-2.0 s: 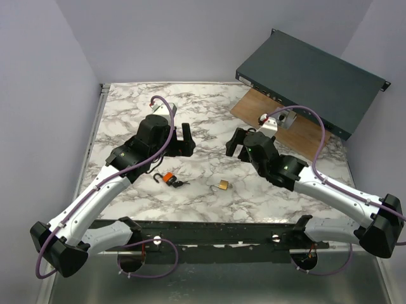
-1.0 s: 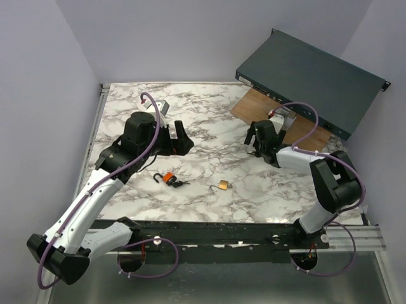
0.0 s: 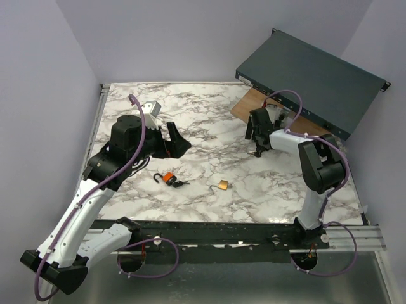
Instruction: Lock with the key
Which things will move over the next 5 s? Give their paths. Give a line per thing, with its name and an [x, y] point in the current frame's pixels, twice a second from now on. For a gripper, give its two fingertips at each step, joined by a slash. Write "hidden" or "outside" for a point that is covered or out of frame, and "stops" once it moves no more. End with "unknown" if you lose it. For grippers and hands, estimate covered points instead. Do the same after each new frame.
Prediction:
black padlock: [255, 139] [254, 139] [251, 140] [241, 142] [219, 143] [211, 146] [209, 148] [208, 149] [206, 150] [201, 142] [191, 128]
bunch of black-headed keys: [256, 153] [256, 153] [254, 155] [247, 158] [235, 162] [228, 163] [229, 160] [231, 162] [227, 163] [225, 158] hidden
robot's left gripper: [170, 142]/[190, 144] [171, 143]/[191, 144] [173, 144]/[192, 143] [174, 146]/[193, 144] [178, 135]/[193, 135] [189, 141]/[196, 141] [193, 145]/[197, 144] [196, 147]/[197, 147] [197, 148]/[197, 148] [194, 140]/[194, 140] [182, 124]/[182, 124]
robot's right gripper: [253, 135]/[270, 138] [254, 137]/[267, 140] [252, 142]/[264, 143] [236, 148]/[248, 148] [219, 144]/[230, 138] [209, 149]/[218, 139] [209, 151]/[217, 140] [208, 151]/[216, 139] [208, 153]/[215, 141] [204, 146]/[214, 124] [198, 126]/[203, 101]

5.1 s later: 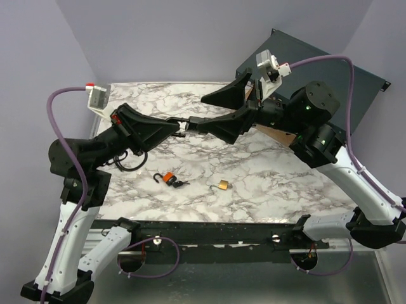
black padlock: [188, 125] [185, 119] [185, 118] [185, 119] [186, 119] [186, 119] [187, 119] [187, 121] [189, 126] [191, 134] [193, 141]
bunch of black-headed keys: hidden [212, 140] [211, 141] [210, 140] [211, 139] [212, 138] [211, 137] [213, 140] [215, 144] [219, 150] [223, 156]
robot's left gripper: [178, 122]/[179, 122] [171, 114]/[171, 114] [173, 112]/[173, 112] [174, 112]/[174, 112] [174, 113]/[174, 113] [175, 113]/[175, 113] [175, 113]/[175, 113] [175, 113]/[175, 113] [175, 119]/[176, 121] [175, 132]/[177, 133] [177, 141]/[179, 143]
robot's right gripper: [198, 123]/[201, 99] [197, 131]/[195, 112] [192, 130]/[190, 117] [194, 134]/[192, 119] [194, 129]/[192, 116] [190, 125]/[190, 115] [192, 126]/[192, 114] [192, 124]/[192, 115] [193, 128]/[194, 122] [197, 137]/[198, 132] [199, 144]/[199, 138]

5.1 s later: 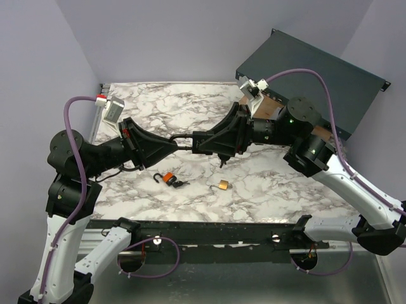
black padlock: [193, 143] [193, 143] [194, 143] [196, 143] [199, 140] [198, 137] [192, 134] [186, 136] [186, 133] [182, 129] [184, 126]
bunch of black-headed keys: [223, 157] [221, 157] [223, 157] [225, 157] [226, 155] [224, 152] [219, 150] [209, 156] [212, 150] [207, 146] [210, 144]
robot's left gripper: [177, 142]/[178, 144] [179, 144]/[179, 145] [181, 143]/[181, 144] [187, 146]/[187, 146] [190, 143]/[190, 143] [191, 140]/[191, 140] [184, 132]/[184, 133] [179, 131]/[179, 131] [180, 132]/[181, 132] [177, 128]/[177, 128] [179, 126]/[180, 126]
robot's right gripper: [199, 144]/[199, 139] [199, 146]/[199, 140] [199, 145]/[199, 140] [200, 146]/[200, 141] [200, 143]/[200, 137] [199, 139]/[200, 133] [190, 135]/[193, 129] [184, 142]/[188, 137] [184, 133]/[189, 128] [180, 128]/[185, 123] [180, 125]/[186, 120]

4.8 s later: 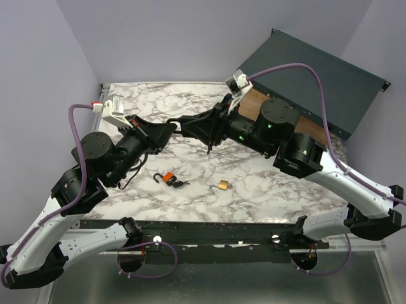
black padlock: [183, 126] [185, 125] [187, 121] [189, 116] [190, 111] [186, 105] [184, 109] [189, 122] [199, 131] [199, 136] [202, 140]
bunch of black-headed keys: [210, 144] [211, 143] [207, 141] [205, 138] [204, 136] [199, 131] [199, 136] [205, 147] [212, 153] [212, 159] [213, 161]
robot's left gripper: [179, 126]/[180, 126] [182, 126]/[182, 126] [183, 123]/[183, 123] [187, 116]/[187, 116] [191, 111]/[191, 111] [185, 102]/[186, 102] [177, 107]/[177, 107] [184, 120]/[185, 120] [194, 129]/[194, 129] stops
robot's right gripper: [181, 125]/[186, 120] [181, 123]/[187, 118] [179, 117]/[185, 112] [179, 113]/[186, 109] [182, 108]/[189, 104] [176, 97]/[183, 94] [172, 103]/[179, 99] [179, 122]/[187, 117] [185, 146]/[203, 134] [206, 143]/[220, 127] [216, 161]/[216, 142]

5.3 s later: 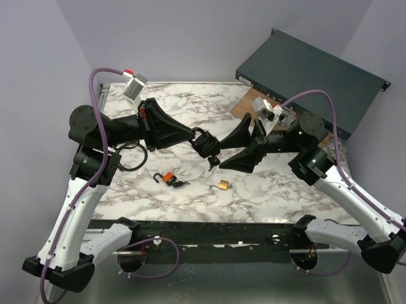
black padlock: [204, 143] [204, 143] [204, 142] [207, 140] [212, 139] [217, 138] [229, 143] [236, 147] [231, 148] stops
bunch of black-headed keys: [214, 162] [214, 165] [213, 165] [218, 163] [228, 155] [238, 146] hidden hidden hidden hidden hidden
robot's left gripper: [195, 132]/[195, 132] [194, 132]/[194, 132] [195, 131]/[195, 131] [195, 124]/[195, 124] [186, 108]/[186, 108] [206, 120]/[206, 120] [230, 132]/[231, 132] [232, 136]/[232, 136] [222, 139]/[228, 135] [201, 131]/[210, 125] [194, 142]/[203, 137]
robot's right gripper: [220, 163]/[216, 146] [215, 153]/[213, 146] [214, 151]/[214, 151] [216, 153]/[216, 152] [217, 150]/[217, 150] [235, 135]/[235, 135] [249, 134]/[249, 134] [246, 138]/[247, 138] [239, 136]/[240, 136] [230, 134]/[231, 134] [223, 132]/[234, 132]

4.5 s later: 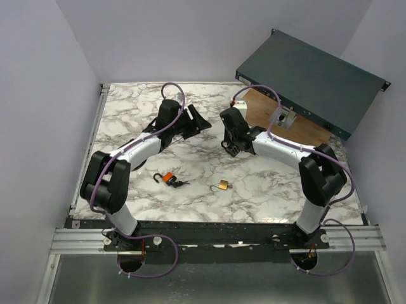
robot's left gripper: [201, 131]/[210, 125] [194, 142]/[203, 137] [188, 148]/[198, 145] [182, 163]/[193, 160] [182, 166]/[193, 163] [182, 166]/[193, 164] [182, 167]/[192, 164] [181, 169]/[192, 167] [182, 176]/[192, 173] [184, 180]/[194, 177] [190, 187]/[199, 183]
robot's right gripper: [230, 134]/[231, 134] [223, 132]/[234, 132] [218, 150]/[232, 150] [220, 176]/[234, 177] [216, 188]/[230, 189] [215, 187]/[232, 188] [216, 179]/[231, 181] [218, 179]/[229, 180] [219, 179]/[231, 179] [219, 181]/[230, 181] [220, 183]/[228, 183]

